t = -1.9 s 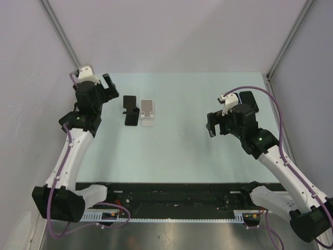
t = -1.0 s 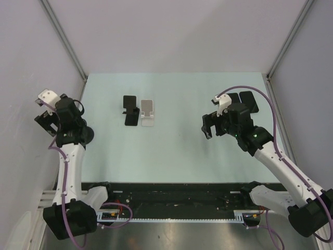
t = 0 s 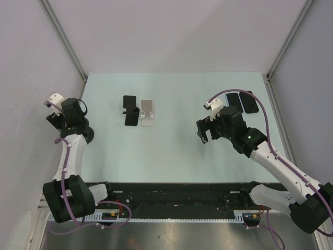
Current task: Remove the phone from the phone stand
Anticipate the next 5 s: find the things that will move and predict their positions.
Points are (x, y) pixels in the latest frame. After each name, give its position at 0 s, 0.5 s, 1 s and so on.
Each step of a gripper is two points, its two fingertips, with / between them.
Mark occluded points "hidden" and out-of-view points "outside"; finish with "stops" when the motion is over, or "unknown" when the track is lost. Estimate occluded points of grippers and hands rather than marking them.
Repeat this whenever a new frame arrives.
black phone: hidden hidden (133, 130) (162, 131) (172, 131) (174, 130) (173, 131) (174, 131) (175, 132) (176, 133) (176, 135)
black round-base phone stand: (81, 130) (98, 133) (142, 138) (169, 140) (176, 140) stops
robot's left gripper: (59, 125)/(71, 113) (79, 119)/(94, 112) (125, 117)/(141, 119) (159, 114)/(172, 120) (173, 114)/(185, 123) (175, 115)/(187, 124) (167, 105)/(183, 116) (163, 112)/(178, 123) (167, 116)/(181, 128) (170, 120)/(181, 129) (170, 121)/(181, 130)
robot's right gripper: (198, 133)/(214, 123) (199, 133)/(215, 123) (200, 131)/(216, 121) (201, 128)/(219, 120) (199, 134)/(214, 125) (198, 136)/(214, 127) (197, 138)/(212, 128) (191, 143)/(205, 132) (184, 145)/(197, 133) (177, 143)/(188, 133) (174, 140)/(182, 134)

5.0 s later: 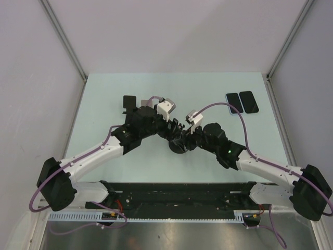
black phone: (176, 135) (176, 136) (174, 137) (172, 139) (170, 139) (168, 133) (173, 123) (178, 125) (181, 126) (189, 118) (218, 109)
black round-base phone stand: (179, 140) (179, 141) (180, 143) (180, 143) (178, 146) stops
robot's left gripper: (170, 121)/(181, 131) (170, 121)/(181, 131) (171, 125)/(181, 136) (172, 127)/(180, 138) (173, 129)/(180, 141) (170, 121)/(178, 130) (162, 110)/(173, 111) (168, 114)/(177, 112) (170, 113)/(178, 110) (140, 95)/(155, 99) (115, 110)/(135, 113)
robot's right gripper: (174, 140)/(182, 134) (176, 139)/(180, 136) (181, 140)/(183, 137) (187, 137)/(187, 137) (188, 139)/(198, 131) (190, 139)/(202, 129) (187, 143)/(198, 129) (179, 138)/(188, 127) (183, 132)/(184, 131) (192, 130)/(193, 129) (217, 121)/(218, 121)

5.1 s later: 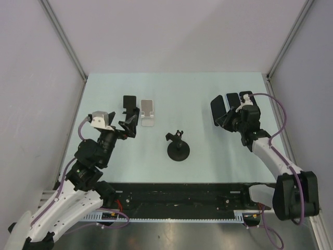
robot's right gripper: (217, 120)/(218, 121) (214, 114)/(215, 115) (213, 112)/(213, 113) (213, 108)/(219, 114) (213, 111)/(225, 119) (210, 111)/(225, 114) (209, 114)/(224, 113) (212, 113)/(224, 112) (216, 112)/(227, 110) (215, 111)/(227, 110) (213, 109)/(228, 108)

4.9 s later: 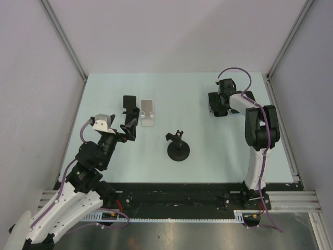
black round-base phone stand: (178, 146) (178, 146) (178, 146) (178, 146) (179, 146) (177, 142) (168, 121) (165, 112) (165, 111) stops
robot's left gripper: (115, 115)/(136, 118) (124, 116)/(144, 121) (150, 122)/(166, 131) (159, 131)/(168, 137) (166, 132)/(172, 136) (169, 130)/(169, 130) (156, 110)/(156, 110) (155, 103)/(155, 103) (149, 103)/(162, 101) (133, 90)/(153, 86) (88, 100)/(110, 93)
robot's right gripper: (213, 110)/(228, 109) (216, 95)/(234, 93) (235, 106)/(256, 107) (239, 118)/(261, 121) (240, 119)/(261, 122) (241, 119)/(262, 122) (241, 119)/(262, 122) (241, 120)/(262, 122) (241, 120)/(262, 122) (242, 120)/(263, 122) (258, 120)/(281, 126)

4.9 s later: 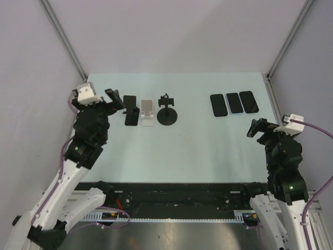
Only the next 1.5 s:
robot's left gripper: (94, 96)/(116, 90) (74, 127)/(94, 120) (78, 127)/(98, 121) (81, 126)/(101, 121)
robot's right gripper: (254, 119)/(277, 125) (269, 125)/(291, 134) (275, 125)/(297, 137) (273, 125)/(295, 136)

